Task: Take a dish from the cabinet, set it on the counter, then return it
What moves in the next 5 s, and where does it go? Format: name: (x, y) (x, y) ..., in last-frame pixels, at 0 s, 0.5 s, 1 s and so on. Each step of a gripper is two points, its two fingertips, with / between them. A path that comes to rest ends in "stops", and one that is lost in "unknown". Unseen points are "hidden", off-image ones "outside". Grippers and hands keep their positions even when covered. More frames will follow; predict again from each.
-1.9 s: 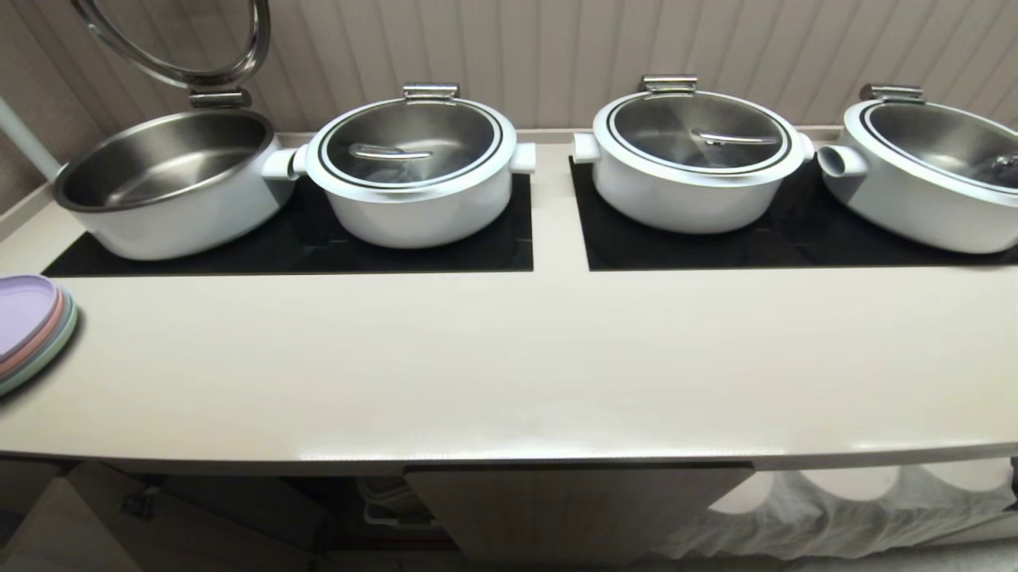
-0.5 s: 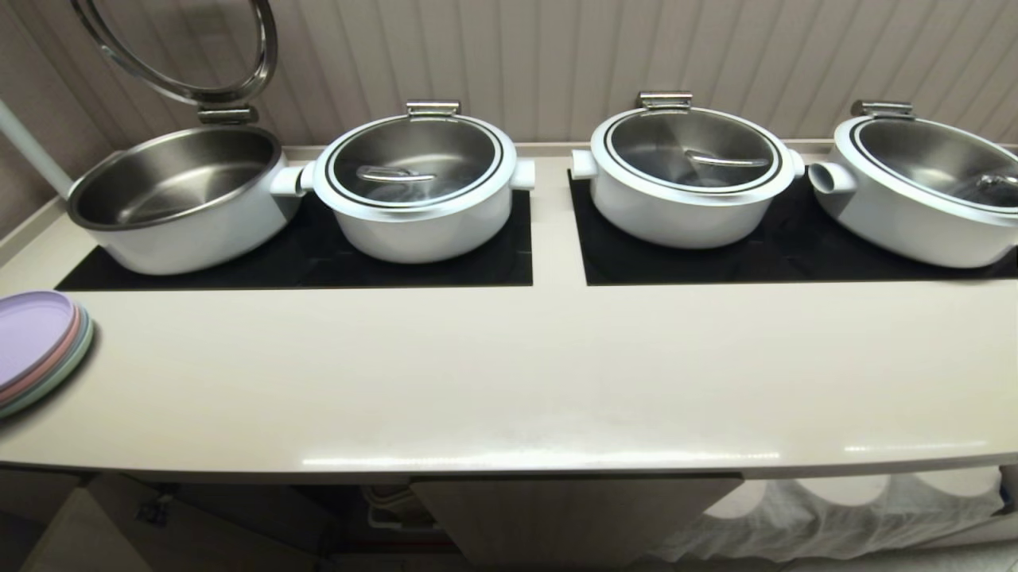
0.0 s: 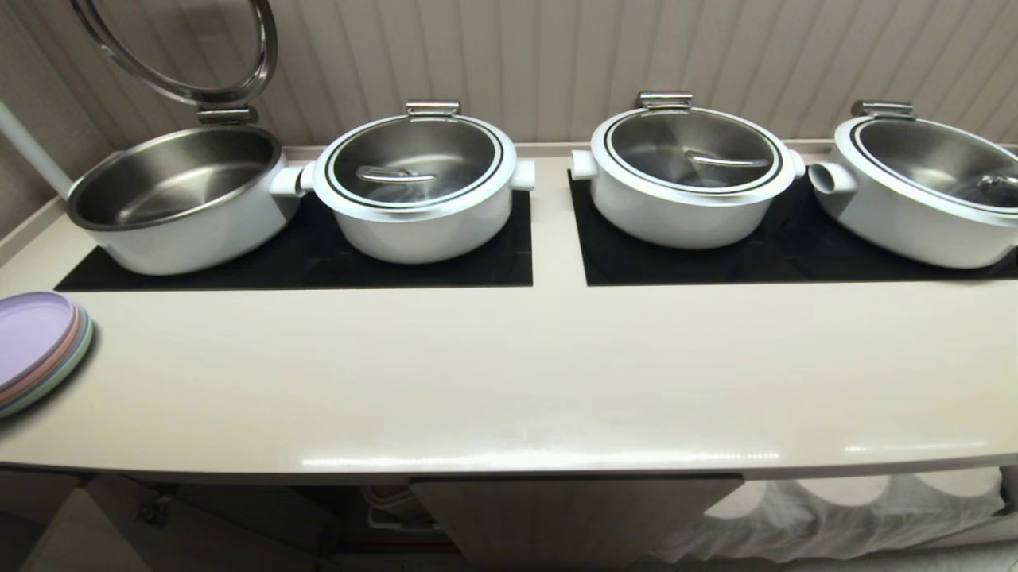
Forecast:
white bowl: hidden hidden hidden hidden hidden hidden hidden hidden (266, 505) (308, 466) (378, 400)
robot's left gripper: outside outside outside outside outside outside outside outside (211, 535)/(225, 532) (293, 444)/(306, 440) (362, 385)/(372, 382)

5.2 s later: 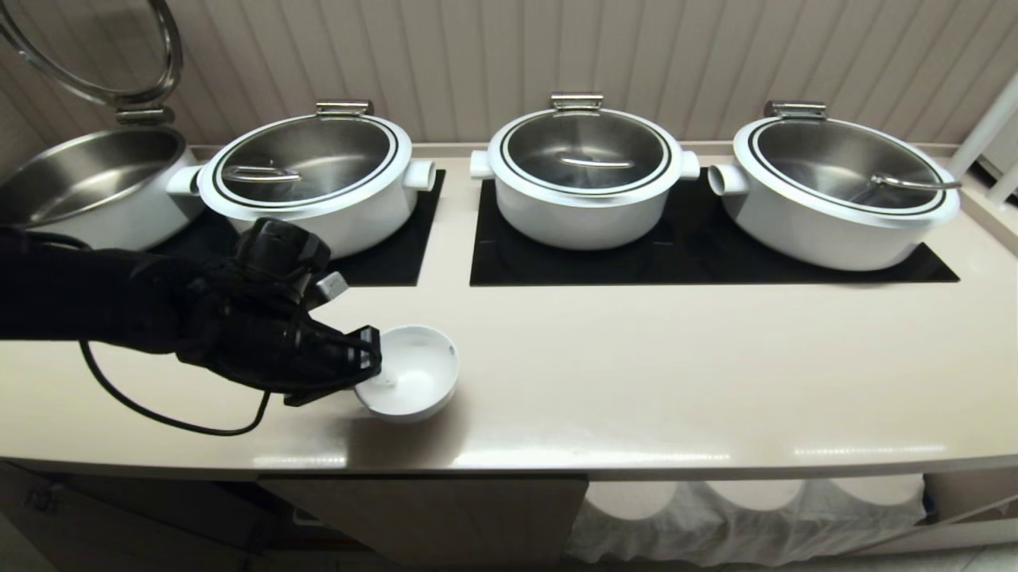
robot's left gripper: (373, 382)/(383, 378) (382, 380)/(392, 376) (379, 384)/(402, 375) (368, 380)/(418, 359) (345, 358)/(407, 331) (326, 345)/(381, 321) (294, 360)/(297, 359) (160, 460)/(163, 459) outside outside outside

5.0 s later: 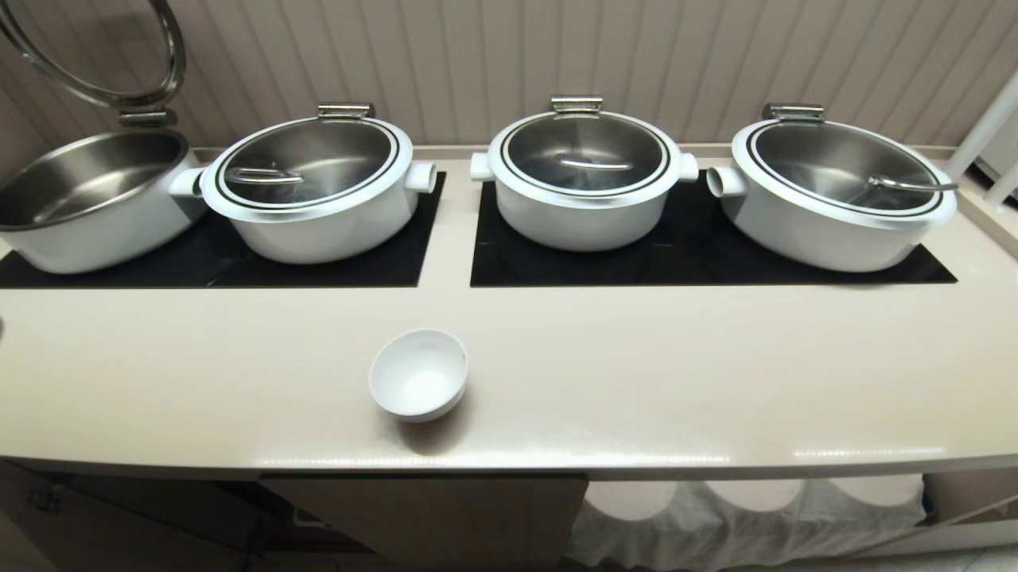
robot's left gripper: outside outside outside outside outside outside outside outside (45, 464)/(48, 465) (145, 428)/(148, 428) (221, 356)/(224, 356)

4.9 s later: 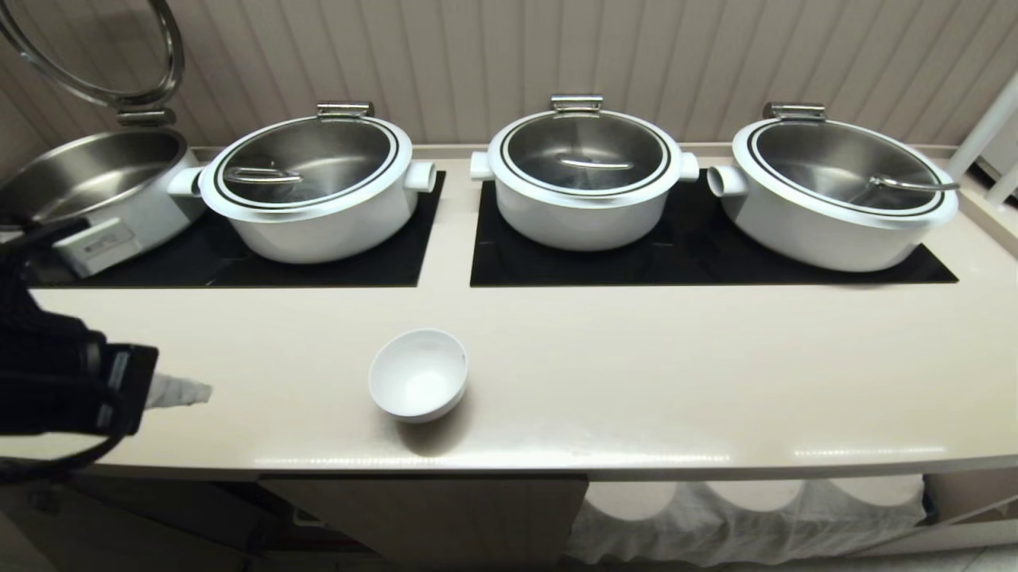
robot's left gripper: (195, 387)/(198, 387) (304, 326)/(307, 326) (346, 326)/(348, 326) (348, 336)/(351, 336) (348, 339)/(351, 339) (331, 342)/(371, 337) (319, 352)/(390, 342) (316, 366)/(397, 357) (321, 379)/(404, 371) (321, 387)/(405, 382) (329, 388)/(410, 383)

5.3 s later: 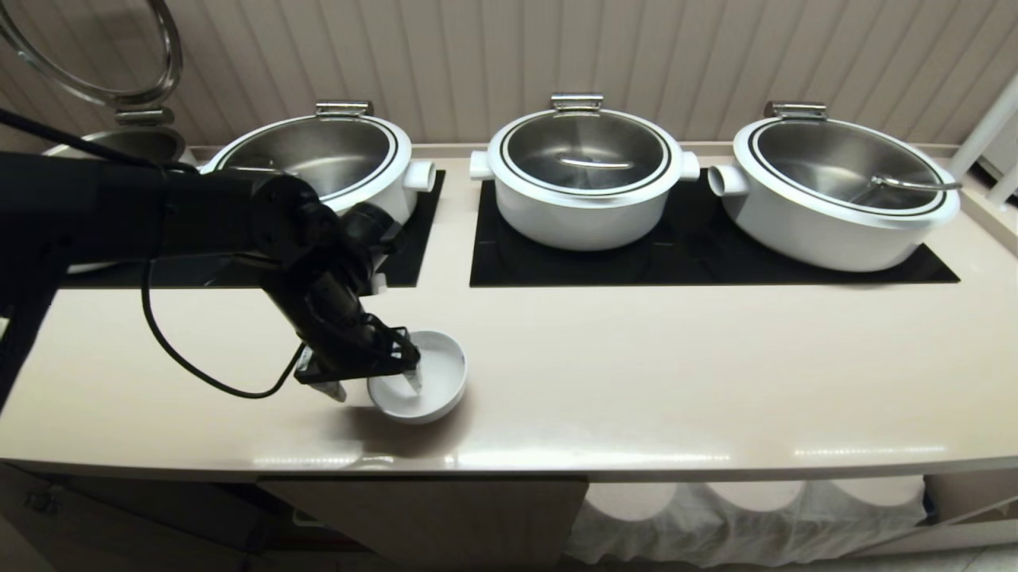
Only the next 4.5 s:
white bowl: (418, 377) (420, 379) (422, 381) (420, 380) (414, 383) (407, 383) (384, 411) (339, 482) (314, 541) (292, 568)
robot's left gripper: (333, 390)/(410, 385) (364, 390)/(382, 389) (368, 389)/(378, 388) (368, 387)/(377, 386) (360, 395)/(368, 393) (362, 390)/(370, 386) (342, 411)/(351, 408) (287, 485)/(297, 482) outside/(263, 570) outside

